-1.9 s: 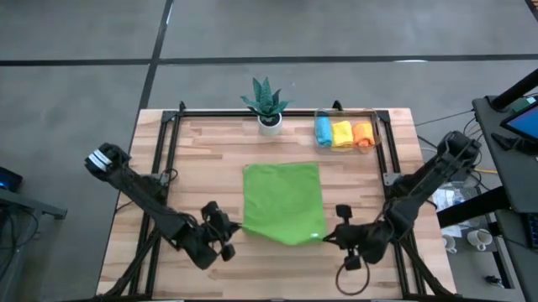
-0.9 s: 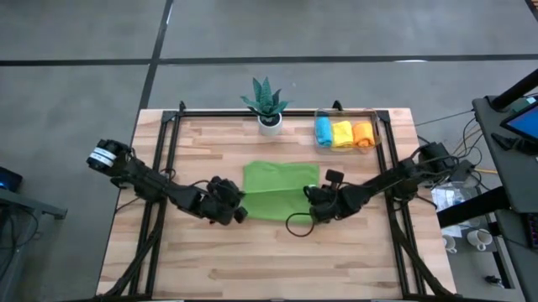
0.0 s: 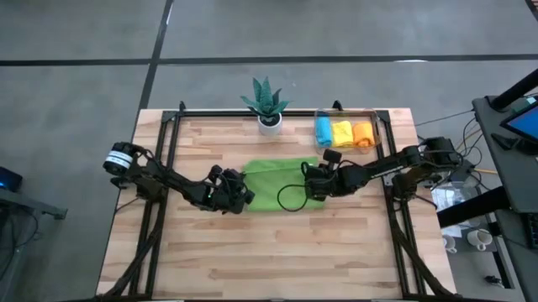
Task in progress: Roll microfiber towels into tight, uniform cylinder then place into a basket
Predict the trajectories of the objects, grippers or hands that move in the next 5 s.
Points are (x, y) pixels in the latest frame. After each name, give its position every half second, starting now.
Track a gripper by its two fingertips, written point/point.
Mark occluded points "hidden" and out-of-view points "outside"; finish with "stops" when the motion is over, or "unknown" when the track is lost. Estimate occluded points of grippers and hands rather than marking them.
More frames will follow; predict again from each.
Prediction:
robot's left gripper: (246, 174)/(246, 174) (242, 164)/(242, 164) (245, 163)/(245, 163) (245, 161)/(245, 162) (244, 155)/(250, 160) (240, 146)/(249, 153) (242, 150)/(250, 156) (247, 149)/(254, 156) (251, 185)/(252, 195) (258, 193)/(258, 193) (254, 191)/(254, 191)
robot's right gripper: (316, 168)/(316, 168) (315, 156)/(315, 156) (316, 157)/(316, 157) (314, 158)/(315, 157) (315, 151)/(320, 145) (313, 152)/(318, 146) (313, 151)/(318, 145) (312, 155)/(317, 149) (316, 170)/(321, 164) (311, 188)/(311, 188) (307, 191)/(307, 191)

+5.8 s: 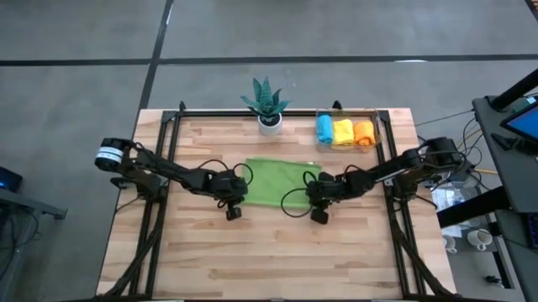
green microfiber towel: (282, 184) (284, 191) stops
robot's left gripper: (241, 200)/(241, 200) (243, 208)/(243, 208) (248, 216)/(248, 216) (252, 218)/(252, 218) (258, 215)/(258, 215) (260, 218)/(259, 225) (255, 217)/(255, 224) (255, 214)/(255, 221) (249, 215)/(249, 216) stops
robot's right gripper: (310, 203)/(310, 203) (313, 213)/(313, 213) (316, 211)/(316, 211) (319, 202)/(319, 202) (312, 201)/(312, 201) (317, 202)/(317, 202) (319, 204)/(319, 203) (319, 204)/(319, 203) (320, 213)/(320, 211) (323, 217)/(322, 209) (325, 218)/(324, 211)

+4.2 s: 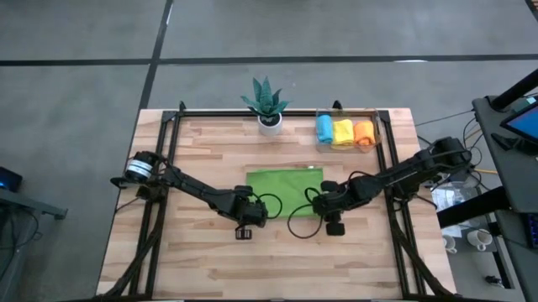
green microfiber towel: (285, 193) (285, 193) (285, 196) (286, 203) (288, 204) (290, 201) (289, 197) (288, 196) stops
robot's left gripper: (249, 215)/(249, 216) (249, 216)/(249, 216) (248, 217)/(248, 217) (246, 231)/(246, 231) (248, 219)/(248, 219) (254, 200)/(254, 200) (254, 191)/(254, 191) (254, 191)/(254, 191) (255, 185)/(255, 185) (253, 175)/(256, 181) (256, 169)/(259, 180)
robot's right gripper: (321, 217)/(321, 212) (325, 218)/(323, 210) (325, 217)/(324, 213) (328, 231)/(328, 230) (328, 221)/(328, 221) (326, 210)/(326, 210) (327, 203)/(327, 203) (327, 201)/(327, 201) (326, 197)/(326, 197) (326, 190)/(328, 185) (328, 184)/(332, 176)

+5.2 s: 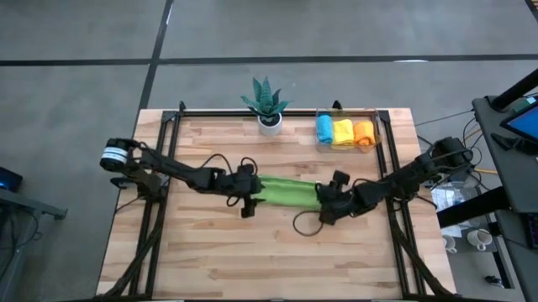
robot's left gripper: (266, 187)/(267, 198) (273, 191)/(273, 192) (279, 194)/(279, 194) (271, 203)/(271, 203) (265, 201)/(265, 201) (267, 200)/(267, 200) (267, 200)/(267, 200) (268, 200)/(268, 200) (268, 200)/(268, 200) (268, 200)/(268, 200) (283, 198)/(283, 198)
robot's right gripper: (320, 197)/(323, 187) (318, 196)/(318, 195) (332, 192)/(332, 192) (329, 194)/(329, 193) (317, 195)/(323, 191) (305, 200)/(313, 195) (314, 196)/(317, 194) (312, 196)/(315, 194) (308, 195)/(315, 192) (316, 192)/(316, 192) (316, 192)/(316, 192)

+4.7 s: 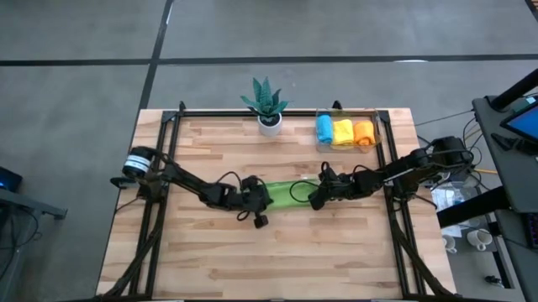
green microfiber towel: (282, 195) (282, 195) (282, 195) (282, 194) (275, 195) (269, 195) (268, 195) (271, 195) (281, 195) stops
robot's left gripper: (272, 201)/(272, 201) (288, 191)/(288, 191) stops
robot's right gripper: (316, 192)/(316, 192) (316, 192)/(316, 192) (315, 191)/(315, 191) (309, 188)/(309, 188) (295, 193)/(295, 193) (285, 201)/(285, 201) (284, 204)/(286, 199) (284, 214)/(284, 204) (308, 202)/(310, 193) (338, 189)/(343, 186) (329, 188)/(335, 185)

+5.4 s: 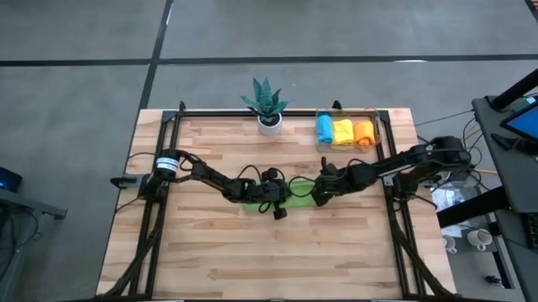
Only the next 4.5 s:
green microfiber towel: (281, 195) (281, 195) (280, 195) (279, 195) (278, 196) (274, 196) (271, 197) (270, 197) (271, 197) (274, 195)
robot's left gripper: (291, 194)/(291, 194) (291, 194)/(291, 194) (291, 194)/(291, 194) (290, 193)/(290, 193) (286, 190)/(286, 190) (273, 187)/(273, 187) (272, 187)/(272, 187) (272, 187)/(272, 187) (272, 180)/(272, 180) (293, 191)/(293, 191)
robot's right gripper: (323, 191)/(329, 188) (317, 194)/(322, 191) (318, 195)/(322, 192) (320, 191)/(320, 191) (313, 190)/(313, 190) (301, 189)/(301, 189) (291, 193)/(291, 193) (286, 194)/(288, 192) (286, 192)/(290, 185) (312, 179)/(314, 177)

